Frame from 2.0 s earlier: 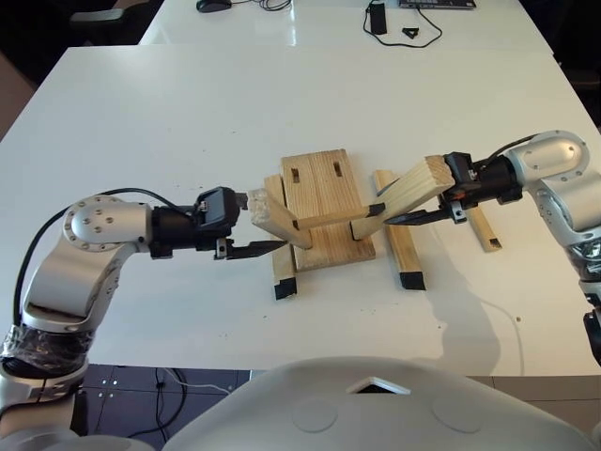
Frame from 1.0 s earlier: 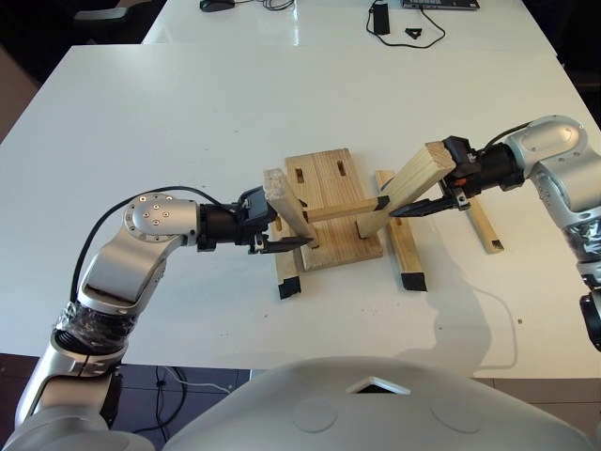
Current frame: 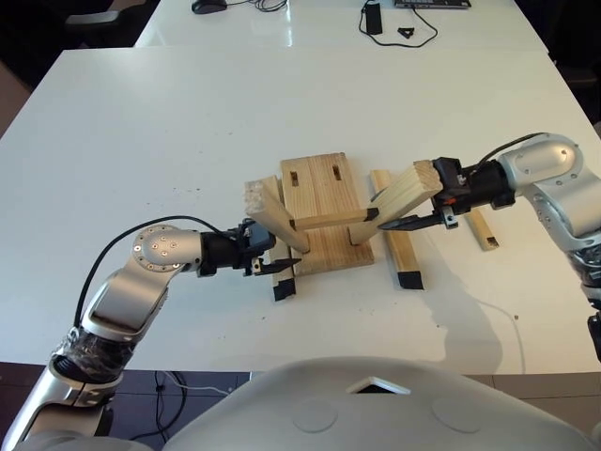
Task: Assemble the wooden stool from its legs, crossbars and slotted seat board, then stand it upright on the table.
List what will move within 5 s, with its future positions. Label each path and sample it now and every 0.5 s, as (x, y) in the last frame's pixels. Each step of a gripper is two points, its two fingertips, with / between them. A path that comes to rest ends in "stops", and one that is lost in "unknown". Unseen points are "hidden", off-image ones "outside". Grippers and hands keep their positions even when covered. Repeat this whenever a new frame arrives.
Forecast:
slotted wooden seat board: (325, 212) (328, 215) (331, 213) (331, 214) (331, 215) (337, 214) (357, 213) (358, 205) (357, 204) (357, 204) (360, 198)
wooden leg with rough end: (274, 215) (271, 216) (279, 213) (279, 213) (280, 211) (298, 215) (365, 223) (383, 214) (378, 211) (377, 211) (381, 200)
wooden leg: (398, 201) (401, 212) (404, 205) (403, 204) (399, 203) (421, 200) (453, 177) (455, 156) (451, 154) (450, 153) (454, 148)
wooden crossbar with two taped ends: (334, 220) (333, 225) (338, 221) (338, 221) (337, 219) (355, 220) (405, 204) (415, 188) (412, 186) (410, 185) (416, 179)
wooden leg with black taped tip: (278, 237) (272, 237) (272, 237) (261, 219) (250, 214) stops
wooden leg with black taped tip: (395, 228) (399, 229) (399, 229) (409, 220) (454, 215) (470, 215) (466, 215) stops
left gripper: (302, 259)/(295, 226) (296, 260)/(287, 226) (292, 267)/(284, 236) (274, 243)/(262, 216) (256, 235)/(244, 210) (300, 236)/(285, 207) (351, 241)/(339, 208) (357, 230)/(346, 196) (313, 184)/(304, 155) (300, 206)/(304, 176) (316, 189)/(314, 156)
right gripper: (377, 227)/(371, 200) (375, 244)/(367, 209) (386, 234)/(379, 208) (395, 227)/(396, 201) (439, 221)/(446, 193) (426, 251)/(425, 219) (412, 256)/(414, 222) (400, 248)/(401, 218) (398, 247)/(396, 216) (396, 247)/(394, 216) (398, 241)/(398, 210)

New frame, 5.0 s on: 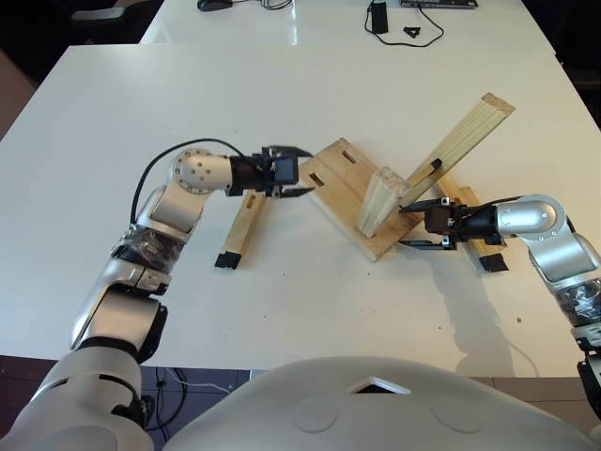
slotted wooden seat board: (360, 198) (357, 194) (347, 208) (337, 242) (328, 246) (319, 239) (335, 227) (346, 223) stops
wooden leg with rough end: (381, 200) (374, 194) (390, 215) (420, 248) (421, 234) (404, 188) (384, 128) (389, 119) stops
wooden leg: (454, 148) (447, 145) (434, 145) (406, 156) (379, 148) (334, 133) (287, 129) (292, 129) stops
wooden crossbar with two taped ends: (416, 179) (408, 174) (405, 183) (398, 210) (386, 203) (361, 175) (335, 143) (340, 139) stops
left gripper: (316, 189)/(314, 156) (322, 179)/(322, 152) (309, 205)/(316, 180) (304, 259)/(307, 234) (283, 226)/(280, 203) (274, 200)/(271, 177) (296, 218)/(295, 195) (304, 216)/(301, 194) (287, 213)/(278, 193) stops
right gripper: (398, 241)/(398, 210) (393, 237)/(394, 207) (409, 231)/(410, 200) (415, 261)/(416, 221) (402, 263)/(410, 229) (381, 235)/(397, 205) (367, 189)/(384, 159) (377, 200)/(395, 168) (452, 211)/(478, 186) (484, 218)/(506, 200) (486, 225)/(497, 216)

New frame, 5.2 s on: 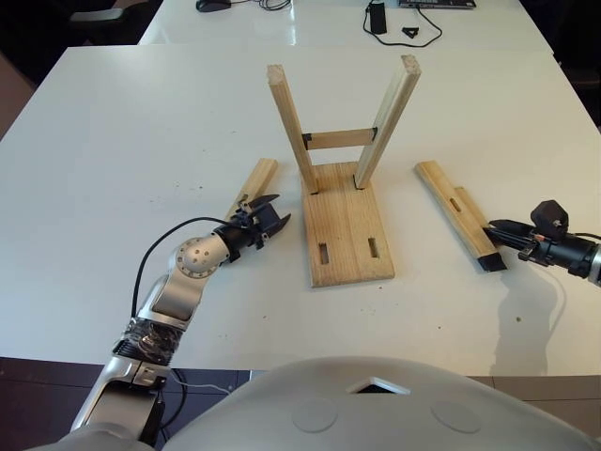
wooden crossbar with one taped end: (477, 216) (475, 216) (476, 217) (464, 199) (432, 119) (403, 84) (379, 119) (358, 141) (339, 156) (214, 155) (207, 220)
left gripper: (291, 213)/(280, 195) (292, 213)/(281, 195) (293, 212)/(282, 194) (303, 199)/(290, 179) (353, 153)/(339, 126) (388, 128)/(374, 96) (400, 136)/(387, 102) (391, 150)/(381, 117) (369, 169)/(362, 137) (234, 158)/(224, 139) (221, 218)/(211, 205)
right gripper: (483, 229)/(488, 223) (479, 229)/(488, 218) (476, 235)/(488, 219) (472, 218)/(479, 206) (447, 159)/(452, 137) (423, 136)/(426, 107) (401, 166)/(402, 137) (400, 169)/(401, 139) (414, 154)/(416, 122) (443, 153)/(449, 129) (432, 155)/(441, 132)

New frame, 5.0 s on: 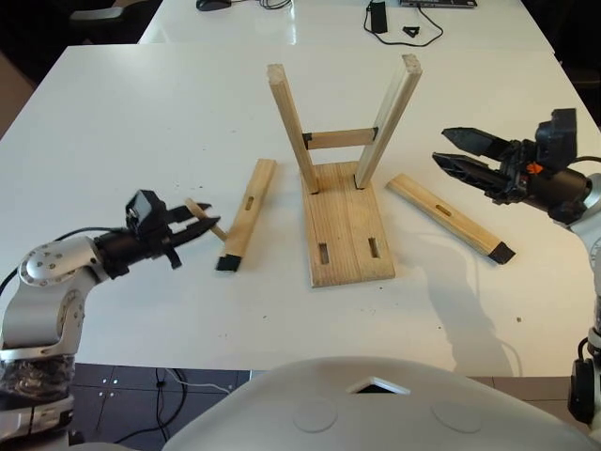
wooden leg with black taped tip: (247, 214) (260, 218) (260, 218) (260, 220) (262, 228) (264, 235) (265, 236) (266, 237) stops
wooden crossbar with one taped end: (207, 220) (229, 189) (237, 184) (245, 189) (248, 203) (253, 208) (256, 207) (258, 207) (256, 210) (255, 214) (254, 215)
left gripper: (221, 218)/(211, 205) (246, 190)/(238, 174) (252, 186)/(245, 171) (260, 193)/(255, 177) (263, 208)/(260, 191) (268, 214)/(266, 198) (272, 213)/(269, 197) (276, 197)/(270, 179) (279, 159)/(265, 136) (282, 121)/(261, 92) (293, 121)/(271, 89)
right gripper: (432, 155)/(441, 132) (429, 152)/(439, 130) (416, 158)/(426, 136) (413, 158)/(423, 136) (411, 159)/(421, 138) (406, 163)/(416, 142) (405, 166)/(415, 145) stops

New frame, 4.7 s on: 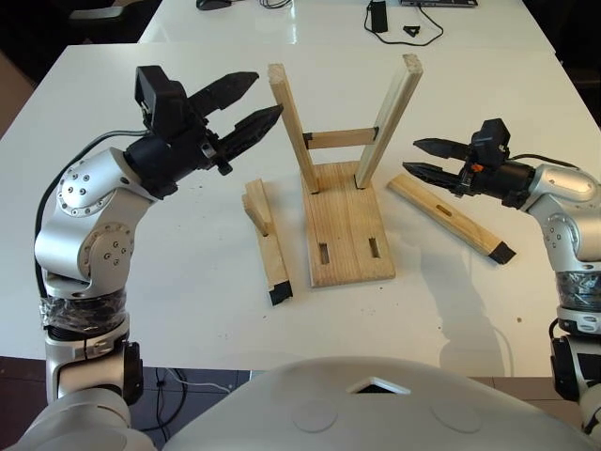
wooden leg with black taped tip: (268, 241) (268, 241) (267, 241) (258, 238) (242, 233) (242, 233) (243, 228) (220, 179) (294, 143) (368, 108) (427, 80)
wooden crossbar with one taped end: (254, 215) (255, 215) (252, 215) (246, 211) (239, 206) (238, 206) (234, 200) (183, 149) (215, 125) (247, 101) (273, 82)
left gripper: (284, 106)/(259, 75) (297, 142)/(277, 115) (312, 225)/(297, 198) (290, 263)/(277, 236) (240, 258)/(227, 235) (244, 250)/(223, 224) (250, 237)/(234, 223) (223, 193)/(202, 180) (273, 184)/(253, 163) (324, 174)/(305, 146) (364, 167)/(346, 132)
right gripper: (402, 163)/(413, 143) (400, 167)/(411, 147) (401, 174)/(412, 154) (402, 179)/(414, 159) (402, 183)/(413, 163) (401, 186)/(412, 167) (401, 184)/(411, 165) (408, 178)/(419, 158) (395, 163)/(399, 134) (383, 148)/(379, 110) (374, 137)/(363, 91)

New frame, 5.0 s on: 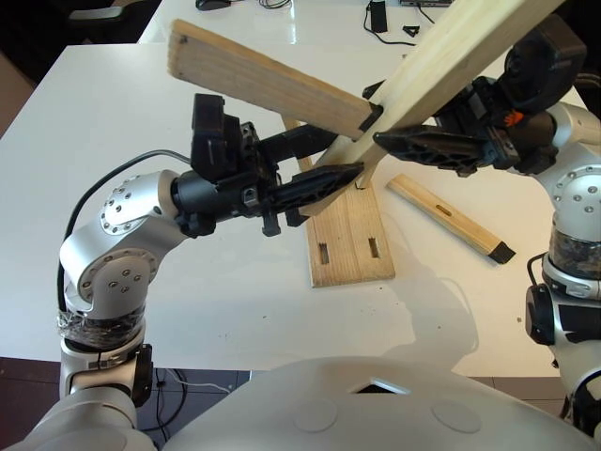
slotted wooden seat board: (346, 223) (346, 223) (346, 223) (346, 223) (345, 220) (345, 215) (336, 214) (327, 212) (310, 207) (310, 209) (314, 213)
wooden leg with rough end: (389, 119) (389, 119) (389, 119) (389, 119) (389, 118) (390, 115) (376, 112) (362, 110) (337, 102) (334, 103) (354, 113)
wooden leg: (292, 128) (292, 128) (292, 128) (292, 128) (293, 125) (295, 119) (282, 119) (269, 119) (247, 116) (244, 118) (261, 117)
wooden crossbar with two taped ends: hidden (340, 138) (340, 138) (340, 138) (341, 136) (342, 132) (329, 129) (316, 128) (294, 122) (291, 124) (309, 129)
wooden leg with black taped tip: (427, 80) (455, 68) (432, 177) (414, 193) (404, 200) (399, 201) (401, 201) (402, 200) (378, 189) (377, 192) (375, 210)
wooden crossbar with one taped end: (273, 82) (333, 38) (352, 195) (343, 212) (338, 219) (335, 220) (337, 217) (337, 216) (316, 208) (315, 210) (310, 220)
left gripper: (364, 167)/(346, 132) (338, 206)/(321, 173) (310, 229)/(298, 201) (296, 233)/(284, 208) (291, 233)/(278, 210) (290, 231)/(278, 207) (291, 233)/(279, 209) (293, 236)/(281, 212) (299, 240)/(286, 216) (301, 246)/(289, 224) (299, 245)/(283, 224)
right gripper: (374, 137)/(363, 91) (423, 91)/(416, 54) (404, 208)/(399, 177) (392, 222)/(387, 191) (385, 227)/(380, 197) (381, 227)/(376, 197) (382, 226)/(376, 197) (381, 225)/(374, 197) (361, 214)/(352, 188) (361, 217)/(351, 192) (387, 232)/(384, 204)

